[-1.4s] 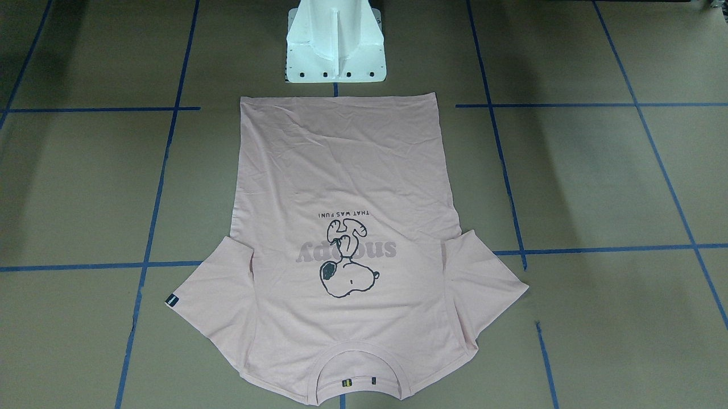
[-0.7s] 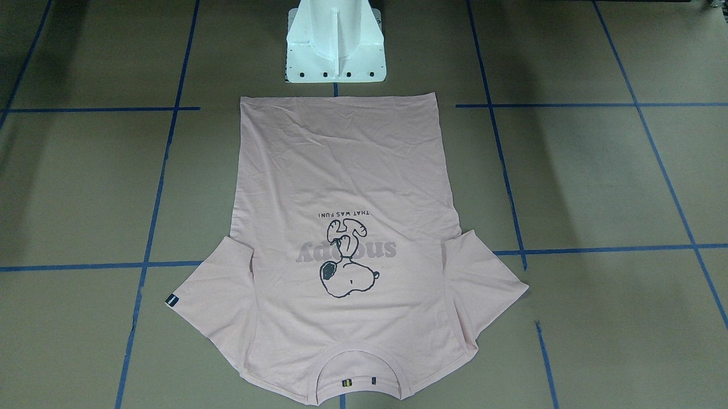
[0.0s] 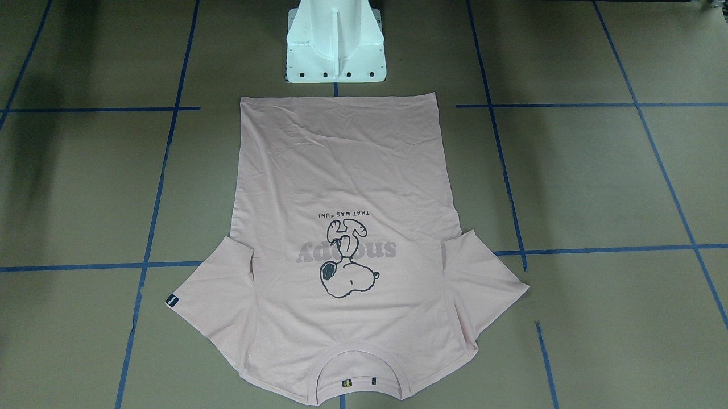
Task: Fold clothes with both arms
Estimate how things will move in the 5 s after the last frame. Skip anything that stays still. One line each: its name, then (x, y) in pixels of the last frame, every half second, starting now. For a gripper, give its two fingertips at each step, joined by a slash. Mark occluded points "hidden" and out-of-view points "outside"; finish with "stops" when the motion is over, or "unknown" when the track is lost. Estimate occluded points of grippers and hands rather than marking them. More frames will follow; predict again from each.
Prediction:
robot's left gripper: outside outside/(696, 251) (681, 277)/(628, 249) (678, 276)/(625, 247) stops
robot's right gripper: outside outside (138, 303)/(92, 309) (178, 306)/(142, 310) (187, 303)/(155, 307) (185, 303)/(155, 306) (176, 306)/(168, 307) (183, 299)/(182, 300) (236, 285)/(235, 285) (275, 288)/(274, 288) (292, 292)/(265, 290)

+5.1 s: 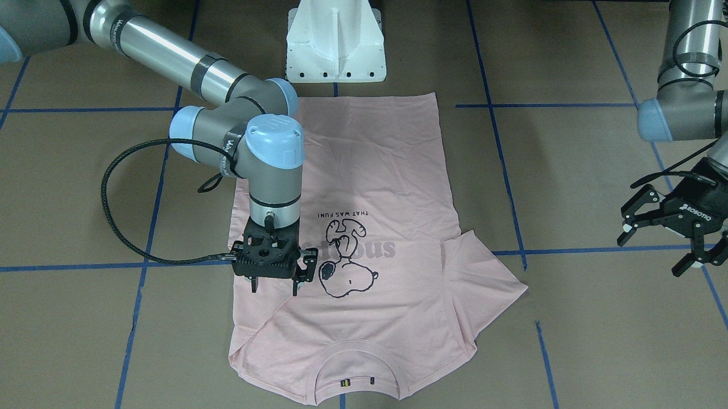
robot's left gripper: (673, 273)/(621, 245) (628, 272)/(585, 254) (560, 277)/(531, 273) (542, 288)/(521, 288) (534, 292)/(514, 292) (531, 292)/(515, 292) (521, 290)/(520, 290) (493, 289)/(493, 289) (446, 293)/(446, 293) (427, 298)/(424, 298) (428, 256)/(393, 253)
robot's right gripper: (293, 293)/(260, 291) (227, 298)/(172, 303) (163, 280)/(105, 290) (159, 278)/(100, 288) (157, 279)/(98, 289) (154, 281)/(96, 290) (153, 281)/(95, 290) (154, 280)/(95, 290) (154, 280)/(96, 289) (154, 280)/(96, 289) (178, 262)/(123, 269)

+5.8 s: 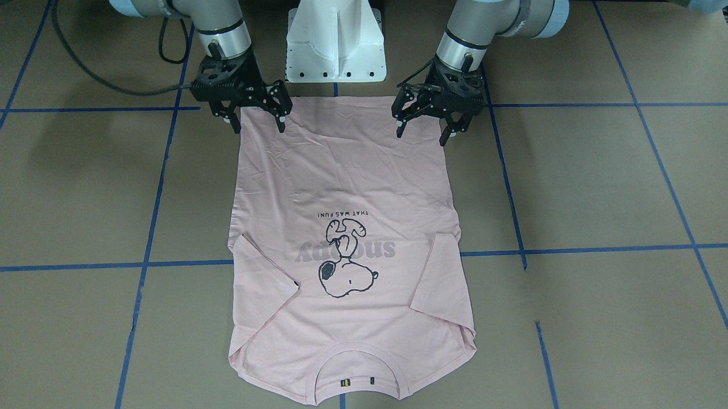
robot's left gripper: (439, 145)/(400, 136) (441, 109)/(407, 105) (438, 100)/(423, 99) (438, 96)/(423, 96) (435, 97)/(427, 97) (430, 96)/(430, 96) stops
robot's right gripper: (281, 131)/(241, 132) (281, 95)/(243, 96) (278, 94)/(241, 95) (278, 94)/(240, 95) (278, 95)/(240, 96) (276, 97)/(240, 97) (268, 106)/(241, 105) (258, 108)/(235, 106) stops

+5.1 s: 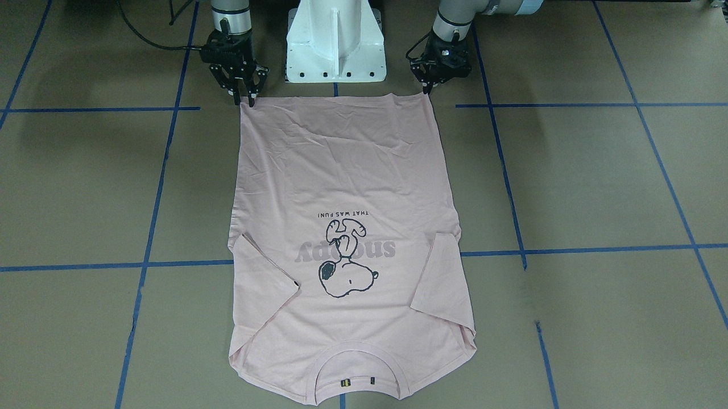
pink Snoopy T-shirt: (347, 251) (347, 251) (347, 251) (347, 251) (345, 242) (339, 217) (334, 191) (333, 195) (336, 226) (342, 241) (347, 249)
robot's left gripper: (426, 93)/(425, 93) (425, 93)/(424, 93) (423, 92)/(423, 92) (423, 92)/(422, 92) (422, 92)/(422, 92) (415, 87)/(415, 87) (411, 33)/(411, 32) (415, 25)/(415, 24) (444, 107)/(444, 107) (477, 209)/(476, 209) (495, 281)/(495, 281)
robot's right gripper: (253, 107)/(237, 105) (247, 106)/(247, 106) (250, 107)/(239, 106) (251, 109)/(233, 107) (248, 108)/(244, 107) (247, 100)/(247, 100) (228, 44)/(227, 44) (222, 28)/(221, 28) (234, 126)/(233, 126) (230, 235)/(229, 235) (231, 302)/(231, 302)

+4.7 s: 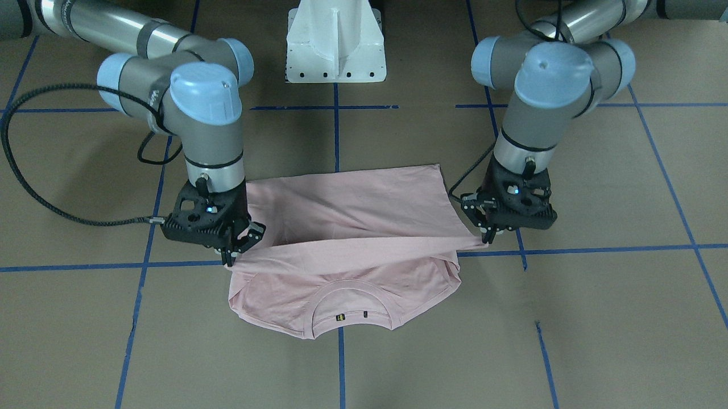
pink Snoopy T-shirt: (345, 244) (348, 252) (351, 259) (351, 259) (351, 259) (351, 259) (353, 259) (355, 260) (357, 260) (388, 275) (426, 293)
robot's left gripper: (486, 237)/(485, 237) (499, 292)/(498, 292) (500, 298)/(497, 298) (514, 271)/(480, 263) (482, 205)/(445, 197) (457, 185)/(434, 181) (457, 185)/(436, 183) (441, 182)/(439, 182) (452, 187)/(452, 186) (523, 240)/(523, 240) (566, 348)/(566, 348)
robot's right gripper: (231, 261)/(230, 261) (229, 310)/(228, 310) (231, 314)/(226, 313) (250, 300)/(206, 299) (224, 274)/(174, 280) (222, 272)/(172, 278) (222, 272)/(171, 278) (220, 273)/(170, 279) (219, 273)/(169, 279) (220, 273)/(170, 278) (226, 271)/(176, 276)

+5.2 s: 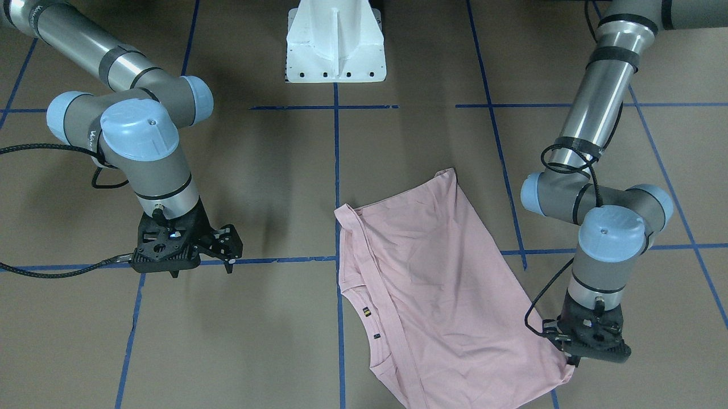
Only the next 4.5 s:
pink Snoopy T-shirt: (442, 301) (442, 301) (442, 301) (442, 301) (442, 301) (442, 301) (442, 301) (442, 301) (406, 279) (378, 262)
robot's left gripper: (573, 362)/(573, 362) (608, 350)/(573, 340) (617, 341)/(567, 326) (615, 340)/(565, 325) (615, 338)/(565, 323) (615, 338)/(565, 322) (615, 337)/(565, 322) (614, 337)/(564, 322) (606, 335)/(557, 320) (592, 330)/(544, 315)
robot's right gripper: (230, 271)/(181, 275) (296, 268)/(255, 265) (340, 259)/(317, 254) (355, 256)/(332, 251) (356, 251)/(338, 248) (353, 250)/(338, 248) (346, 249)/(344, 249) (351, 246)/(350, 246) (326, 228)/(325, 228) (288, 174)/(288, 174)

